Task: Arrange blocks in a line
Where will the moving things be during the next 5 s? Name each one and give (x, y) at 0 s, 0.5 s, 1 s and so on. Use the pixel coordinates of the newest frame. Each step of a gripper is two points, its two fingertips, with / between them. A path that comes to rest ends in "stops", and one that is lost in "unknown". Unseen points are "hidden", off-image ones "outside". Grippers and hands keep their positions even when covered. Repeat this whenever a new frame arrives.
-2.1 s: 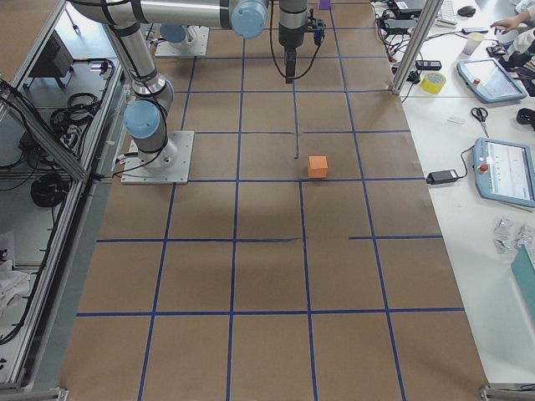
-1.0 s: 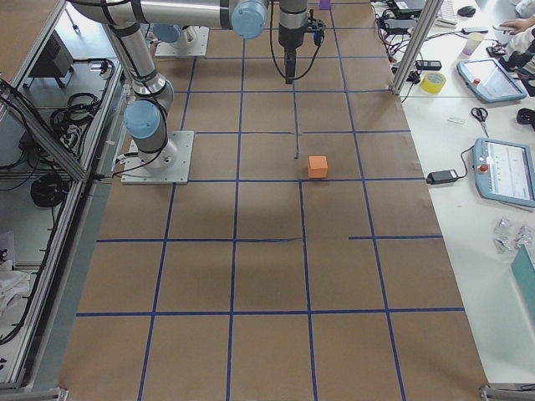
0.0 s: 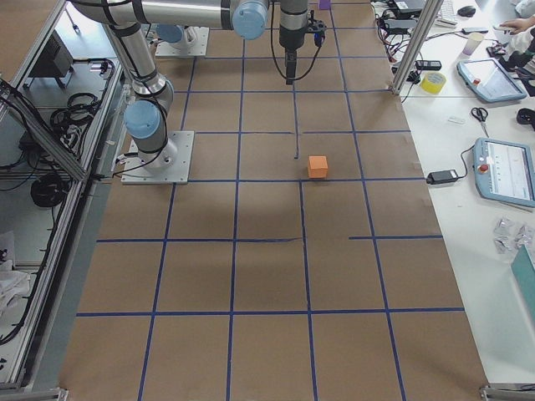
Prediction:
orange block: (318, 166) (318, 166) (318, 166) (318, 166) (318, 166) (318, 166) (317, 167) (317, 161) (317, 141) (317, 113) (316, 85)
robot's right gripper: (289, 67)/(290, 84) (293, 85)/(292, 101) (308, 119)/(307, 135) (322, 138)/(325, 156) (323, 143)/(328, 161) (320, 152)/(326, 171) (316, 159)/(323, 178) (317, 163)/(321, 174) (317, 130)/(319, 141) (319, 98)/(320, 107) (318, 81)/(318, 89)

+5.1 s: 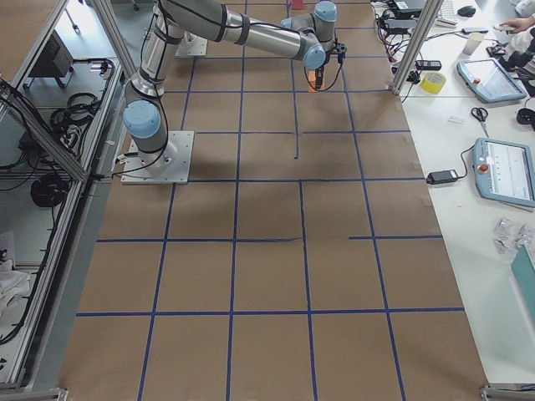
robot's left gripper: outside outside outside outside (291, 5)/(292, 14) (300, 29)/(302, 40) (310, 51)/(311, 62) (313, 61)/(311, 74) stops
robot's right gripper: (317, 80)/(317, 88) (310, 77)/(310, 84) (312, 72)/(311, 83) (314, 62)/(313, 76) (315, 50)/(314, 65) (315, 49)/(316, 66) (306, 60)/(307, 78) (299, 64)/(300, 81) (292, 62)/(293, 79) (289, 61)/(289, 79) (287, 61)/(287, 79)

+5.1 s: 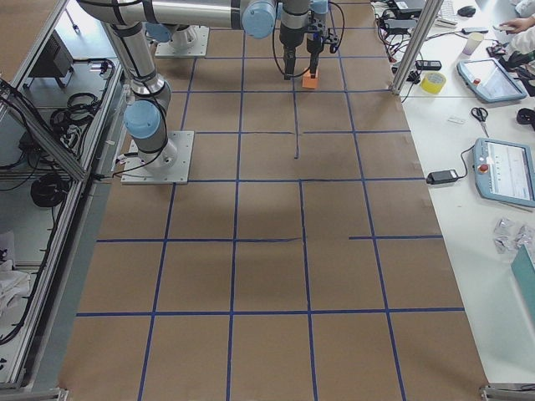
orange block: (310, 78) (310, 78) (311, 77) (318, 67) (324, 55) (325, 36) (326, 17) hidden hidden hidden hidden
robot's left gripper: (315, 65)/(313, 78) (312, 71)/(310, 83) (312, 72)/(310, 84) (313, 74)/(311, 81) (325, 55)/(325, 62) (330, 32)/(330, 39) (327, 11)/(326, 17) outside/(321, 1) outside outside outside

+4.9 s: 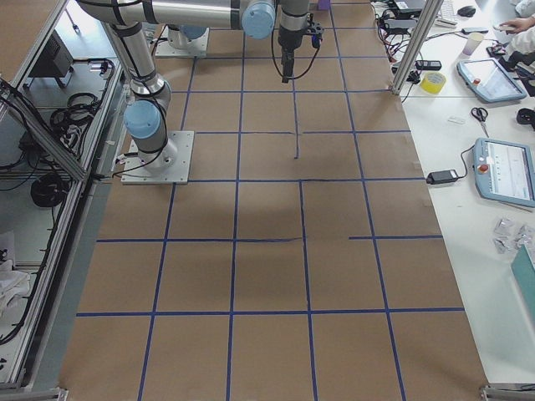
robot's left gripper: outside outside/(313, 1) (311, 0)/(311, 5) (310, 2)/(311, 7) (310, 2)/(310, 7) (309, 3)/(309, 8) outside/(309, 7) outside outside outside outside

